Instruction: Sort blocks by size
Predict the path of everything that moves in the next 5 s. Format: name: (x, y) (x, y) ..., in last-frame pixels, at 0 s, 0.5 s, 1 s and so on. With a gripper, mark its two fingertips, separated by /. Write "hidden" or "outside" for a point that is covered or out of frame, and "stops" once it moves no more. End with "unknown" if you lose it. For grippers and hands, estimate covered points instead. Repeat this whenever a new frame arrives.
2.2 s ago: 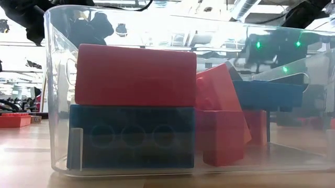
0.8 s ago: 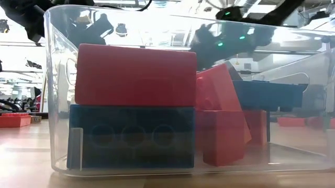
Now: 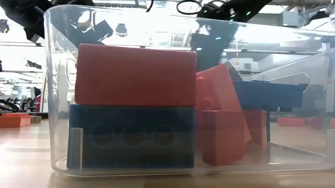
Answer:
robot's left gripper: (126, 74)/(129, 74) (126, 73)/(129, 73) (126, 73)/(128, 73) (126, 73)/(128, 73) (126, 73)/(128, 73) (127, 70)/(129, 70) (128, 69)/(130, 69) (126, 71)/(129, 72) (116, 85)/(118, 86) (112, 87)/(114, 88) (113, 86)/(115, 87)
robot's right gripper: (190, 77)/(194, 80) (300, 88)/(302, 90) outside outside/(334, 120) (309, 114)/(309, 114) (225, 68)/(225, 68) (181, 40)/(182, 40) (169, 84)/(171, 85) (205, 74)/(209, 76) (274, 99)/(278, 98) (285, 117)/(290, 114)

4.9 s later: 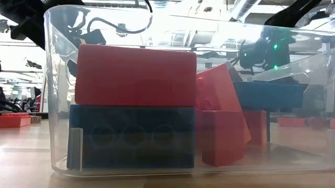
large red block: (292, 122) (289, 122) (267, 67) (243, 13) (237, 20) (244, 32) (258, 75) (251, 103) (250, 109) stops
large blue block: (131, 137) (131, 137) (131, 137) (131, 137) (131, 137) (130, 137) (125, 137) stops
large blue block: (266, 96) (266, 96) (266, 96) (266, 96) (266, 96) (267, 97) (271, 105) (281, 126) (283, 131) stops
red block: (221, 137) (221, 137) (221, 137) (221, 137) (221, 137) (219, 137) (212, 137) stops
robot's left gripper: (113, 86)/(115, 87) (113, 87)/(115, 88) (112, 86)/(115, 88) (113, 86)/(115, 87) (114, 84)/(117, 85) (116, 82)/(119, 83) (122, 75)/(124, 77) (122, 76)/(124, 77) (119, 79)/(121, 81) (120, 78)/(122, 80) (123, 73)/(126, 74)
robot's right gripper: (282, 112)/(287, 110) (292, 127)/(294, 124) (248, 90)/(247, 96) outside/(229, 24) outside/(226, 24) outside/(224, 38) (313, 59)/(298, 76) outside outside outside (221, 108)/(218, 105)

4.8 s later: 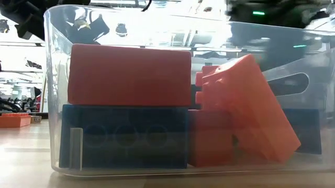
clear plastic bin: (193, 94) (193, 94) (193, 94) (193, 94) (193, 94) (193, 94) (193, 94) (193, 94) (180, 94) (162, 94) (162, 94)
large red block: (250, 109) (250, 109) (250, 109) (250, 109) (250, 109) (250, 109) (250, 109) (250, 109) (239, 109) (223, 109) (223, 109)
large red block: (130, 76) (130, 76) (130, 76) (130, 76) (130, 76) (130, 76) (130, 76) (130, 76) (120, 76) (105, 76) (105, 76)
large blue block: (125, 137) (125, 137) (125, 137) (125, 137) (125, 137) (125, 137) (125, 137) (125, 137) (113, 136) (95, 136) (95, 136)
large blue block: (283, 131) (283, 131) (283, 131) (283, 131) (283, 131) (283, 131) (283, 131) (283, 131) (271, 130) (253, 130) (253, 130)
red block: (210, 137) (210, 137) (210, 137) (210, 137) (210, 137) (210, 137) (210, 137) (210, 137) (199, 137) (183, 136) (183, 136)
robot's left gripper: (123, 73)/(125, 75) (120, 74)/(124, 77) (103, 90)/(109, 93) (92, 99)/(102, 100) (96, 112)/(108, 112) (104, 121)/(110, 122) (119, 99)/(122, 98) (141, 54)/(139, 46) (173, 67)/(170, 46) (142, 26)/(136, 4) (23, 82)/outside
robot's right gripper: (307, 122)/(294, 118) (173, 80)/(175, 80) (165, 99)/(171, 97) (169, 63)/(176, 65) (193, 21)/(198, 25) (210, 43)/(215, 42) (226, 67)/(233, 63) (225, 70)/(234, 67) (226, 74)/(235, 71) (224, 72)/(233, 70) (220, 69)/(228, 67)

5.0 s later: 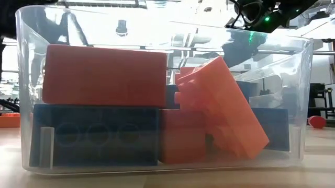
large red block: (14, 121) (14, 121) (14, 121) (18, 120) hidden (139, 2) (153, 30) (167, 58) (170, 64) stops
robot's left gripper: (23, 82)/outside (25, 102)/outside (26, 113)/outside (28, 120)/(6, 122) (82, 74)/(68, 77) outside (134, 51)/(108, 19) (74, 79)/(59, 82) (38, 103)/(24, 107) (30, 113)/(14, 120) (33, 119)/(25, 122)

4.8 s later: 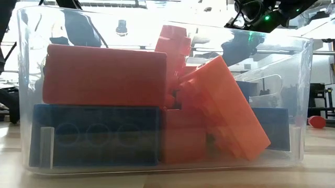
Bluey box: (22, 119) hidden hidden hidden hidden hidden hidden (121, 32) hidden hidden hidden
robot's left gripper: (29, 117)/(14, 123) (42, 117)/(37, 118) (92, 81)/(92, 81) (91, 104)/(78, 106) (85, 120)/(73, 122) (82, 115)/(76, 114) (138, 43)/(135, 36) (139, 26)/(129, 5) (162, 47)/(155, 27) (170, 82)/(171, 80) (178, 79)/(178, 78)
robot's right gripper: (218, 67)/(226, 66) (218, 67)/(226, 66) (218, 68)/(226, 66) (218, 68)/(226, 66) (218, 68)/(226, 66) (218, 68)/(226, 66) (219, 69)/(227, 67) (219, 69)/(227, 67) (219, 69)/(227, 67) (219, 79)/(225, 78) (203, 110)/(207, 108)

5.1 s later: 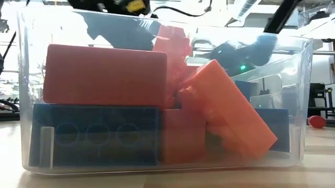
large red block: (169, 64) (167, 64) (167, 64) (167, 64) (167, 64) (167, 64) (159, 66) stops
Bluey box: hidden hidden hidden hidden hidden (198, 36) (245, 80) (252, 81) stops
robot's left gripper: (175, 77)/(174, 75) (156, 72)/(154, 70) (155, 73)/(154, 72) (154, 75)/(152, 74) (148, 73)/(147, 72) (144, 71)/(143, 70) (144, 72)/(143, 70) (142, 74)/(141, 73) (136, 80)/(135, 79) (136, 80)/(134, 80) (134, 82)/(132, 82)
robot's right gripper: (199, 115)/(202, 113) (187, 114)/(190, 111) (187, 120)/(189, 117) (192, 123)/(193, 122) (204, 114)/(203, 113) (210, 41)/(203, 50) (236, 24)/(218, 55) (306, 83)/(288, 81) outside/(311, 98) (327, 111)/(303, 109) (326, 123)/(305, 120)

